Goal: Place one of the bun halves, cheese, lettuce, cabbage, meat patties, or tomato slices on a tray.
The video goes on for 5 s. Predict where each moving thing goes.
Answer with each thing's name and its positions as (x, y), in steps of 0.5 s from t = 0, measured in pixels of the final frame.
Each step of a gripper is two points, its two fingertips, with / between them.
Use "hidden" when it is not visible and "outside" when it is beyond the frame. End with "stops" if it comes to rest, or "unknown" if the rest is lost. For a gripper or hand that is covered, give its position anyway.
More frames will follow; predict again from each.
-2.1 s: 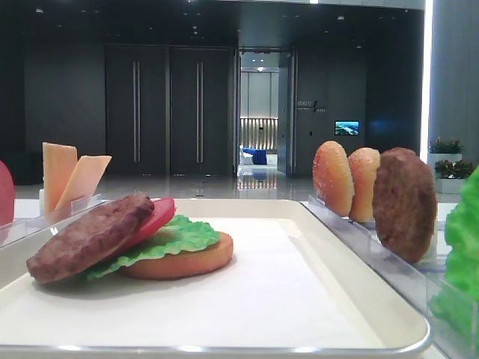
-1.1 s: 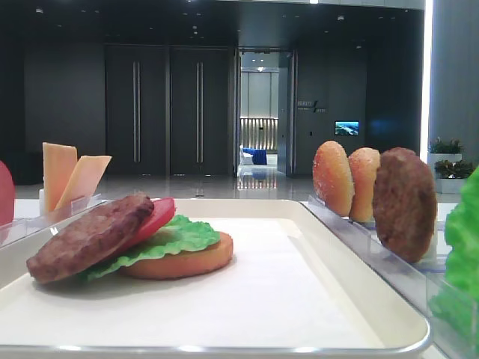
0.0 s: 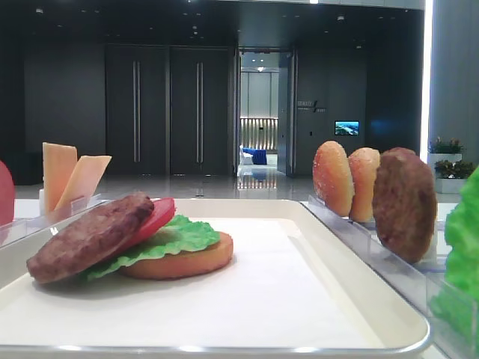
orange cheese slice: (79, 188) (79, 188) (79, 188) (79, 188) (79, 188) (79, 188) (79, 188) (79, 187) (82, 175) (104, 112) (115, 93)
robot's left gripper: outside outside outside outside (25, 57)/(69, 55) (83, 107)/(126, 105) (71, 136)/(114, 139) (80, 166)/(119, 169) (87, 163)/(90, 163) (105, 90)/(108, 90) (139, 84)/(142, 84)

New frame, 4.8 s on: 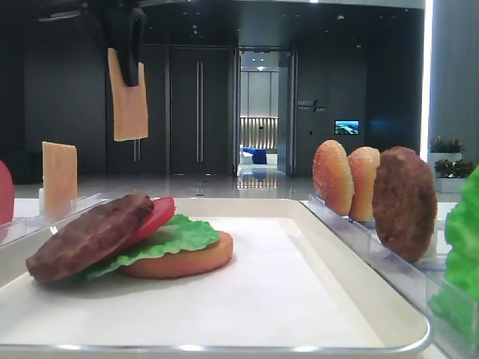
orange cheese slice: (129, 98) (86, 81) (124, 113) (125, 134) (126, 155) (127, 175) (126, 188) (126, 202) (109, 209) stops
brown meat patty: (91, 239) (91, 239) (91, 239) (91, 237) (91, 236) (91, 234) (95, 231) (98, 227) (89, 241) stops
robot's left gripper: (133, 82)/(136, 82) (82, 59)/(86, 58) (118, 92)/(121, 90) (112, 106)/(115, 104) (121, 147)/(124, 144) (119, 153)/(122, 151) (105, 164)/(136, 140) (75, 185)/(127, 150) (76, 169)/(130, 133) (26, 87)/(79, 73) outside/(21, 30)

